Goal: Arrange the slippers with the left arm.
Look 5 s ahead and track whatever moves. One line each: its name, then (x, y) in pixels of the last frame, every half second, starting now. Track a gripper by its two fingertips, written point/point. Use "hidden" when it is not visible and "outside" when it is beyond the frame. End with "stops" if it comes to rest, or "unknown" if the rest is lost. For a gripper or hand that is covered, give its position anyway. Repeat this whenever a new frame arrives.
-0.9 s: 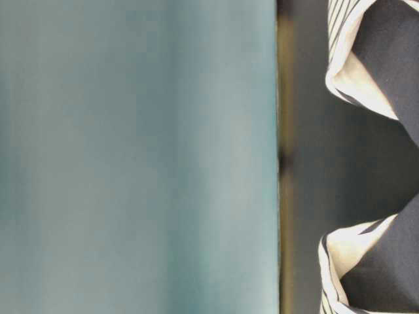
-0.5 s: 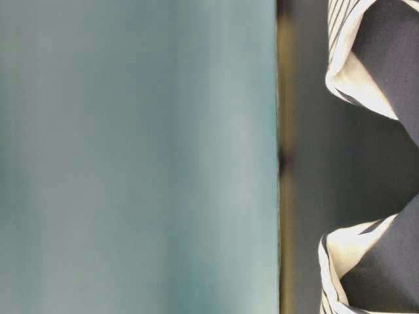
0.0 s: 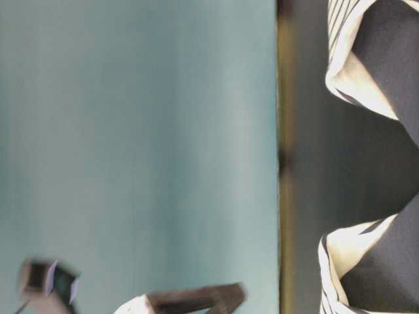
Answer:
navy slipper with striped strap: (376, 267) (366, 267) (357, 267) (347, 267) (329, 243) (342, 232) (368, 229) (369, 226) stops
black robot gripper: (245, 294)/(240, 287) (267, 284)/(261, 278) (290, 274)/(283, 270) (313, 263)/(305, 262) (297, 227)/(290, 226) (306, 211)/(299, 209) (327, 209)/(318, 208) (343, 213)/(321, 207) (319, 150)/(279, 136) (341, 63)/(292, 44) (382, 33)/(351, 21)

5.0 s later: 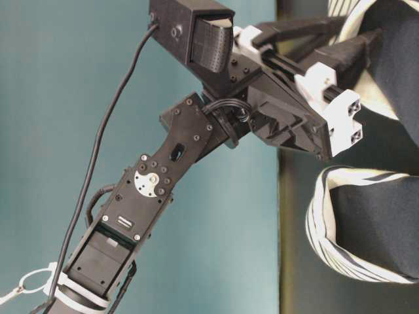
navy slipper with striped strap: (379, 58) (347, 55) (280, 100) (313, 102) (347, 104) (368, 105) stops
black robot gripper: (382, 32)/(354, 21) (320, 35)/(313, 32) (263, 106)/(258, 103) (293, 105)/(283, 103) (323, 104)/(308, 102) (348, 108)/(326, 106) (259, 130)/(250, 124) (196, 206)/(180, 191) outside outside outside

